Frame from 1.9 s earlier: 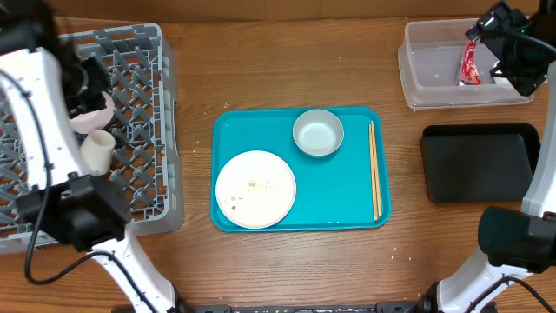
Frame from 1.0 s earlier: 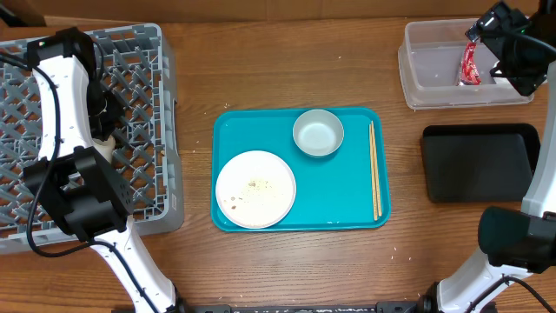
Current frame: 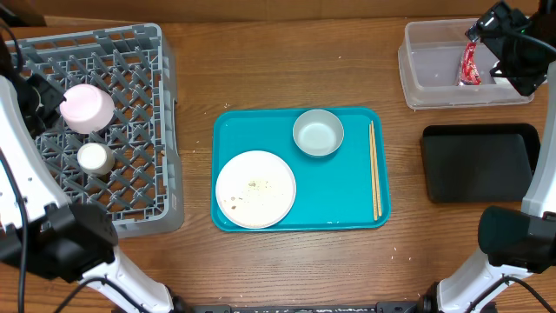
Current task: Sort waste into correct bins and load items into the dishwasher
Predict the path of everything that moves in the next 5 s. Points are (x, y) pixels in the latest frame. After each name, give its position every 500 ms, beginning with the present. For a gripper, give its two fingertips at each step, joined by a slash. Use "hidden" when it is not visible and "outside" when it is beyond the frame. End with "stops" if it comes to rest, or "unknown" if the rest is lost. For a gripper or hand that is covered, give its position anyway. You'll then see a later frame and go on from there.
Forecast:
left gripper: (64, 99)/(54, 116) (94, 120)/(83, 136) (99, 141)/(87, 153) (96, 135)/(87, 147) (118, 106)/(112, 116) (162, 92)/(146, 101) (185, 105)/(161, 113) (182, 119)/(161, 125) (177, 122)/(164, 126) stops

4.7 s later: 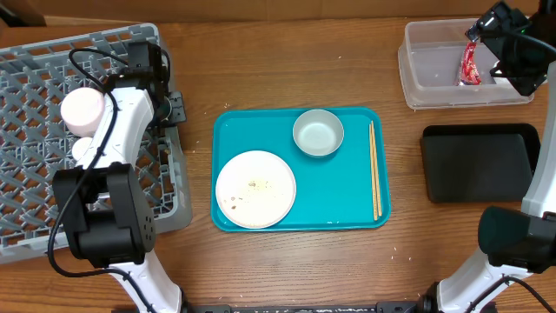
grey dish rack: (89, 142) (89, 134) (88, 126) stops
pink bowl: (88, 112) (89, 106) (90, 99) stops
white cup: (96, 157) (90, 152) (84, 146) (85, 145) (85, 145) hidden (85, 145) stops
left gripper: (175, 123)/(165, 125) (172, 126)/(162, 127) (169, 130)/(159, 129) (173, 120)/(156, 119) (192, 84)/(175, 85) (244, 69)/(235, 71) (314, 117)/(294, 113) (332, 132)/(310, 127) (337, 139)/(315, 133) (343, 144)/(322, 138) (343, 146)/(326, 141)

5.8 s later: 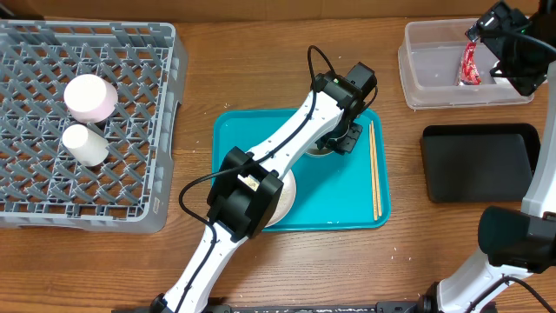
pale grey bowl: (318, 133) (301, 110) (285, 87) (183, 60) (60, 48) (20, 63) (22, 93) (31, 105) (33, 119) (34, 130) (34, 131)
left gripper: (341, 149)/(334, 144) (325, 121)/(318, 118) (310, 93)/(303, 91) (201, 55)/(195, 58) (66, 39)/(60, 55) (12, 59)/(6, 76) (6, 90)/(2, 99) (18, 99)/(14, 110) (9, 133)/(6, 145) (2, 160)/(0, 174) outside

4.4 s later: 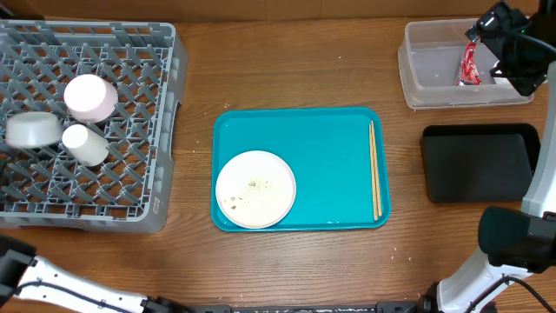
left gripper: (2, 160)/(0, 174) outside outside outside (25, 110)/(19, 126) (21, 104)/(13, 123) (23, 108)/(17, 125) (27, 119)/(23, 136) (51, 85)/(47, 113) (122, 39)/(117, 70) (304, 70)/(297, 73)

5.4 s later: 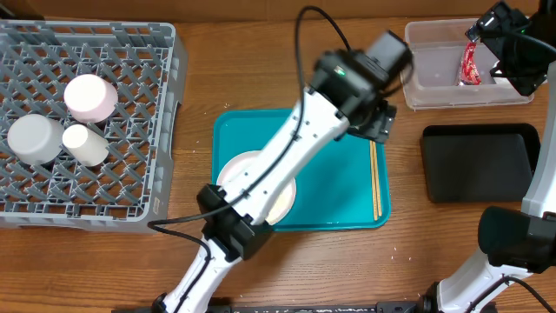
left gripper: (382, 136)/(360, 130) (348, 121)/(320, 123) (259, 80)/(214, 97) (291, 85)/(247, 98) (334, 109)/(295, 118) (393, 160)/(365, 163) (388, 169)/(365, 172) (387, 168)/(367, 172) (386, 169)/(367, 172) (386, 167)/(367, 172) (383, 163)/(363, 168)

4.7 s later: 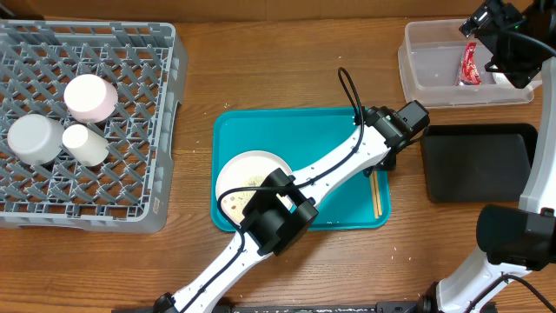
wooden chopstick: (371, 170) (364, 172) (357, 173) (352, 174) (352, 174) (352, 173) (352, 173) (347, 174) (340, 167) (296, 133) (220, 87)
wooden chopstick: (374, 168) (368, 169) (361, 170) (356, 170) (356, 170) (356, 170) (358, 170) (368, 168) (374, 167) stops
left gripper: (387, 167)/(367, 172) (381, 160)/(360, 165) (376, 153)/(354, 157) (371, 149)/(349, 152) (368, 153)/(347, 156) (365, 158)/(345, 160) (361, 162)/(344, 164) (353, 164)/(341, 165) (344, 156)/(336, 157) (301, 120)/(294, 121) (211, 72)/(204, 72)

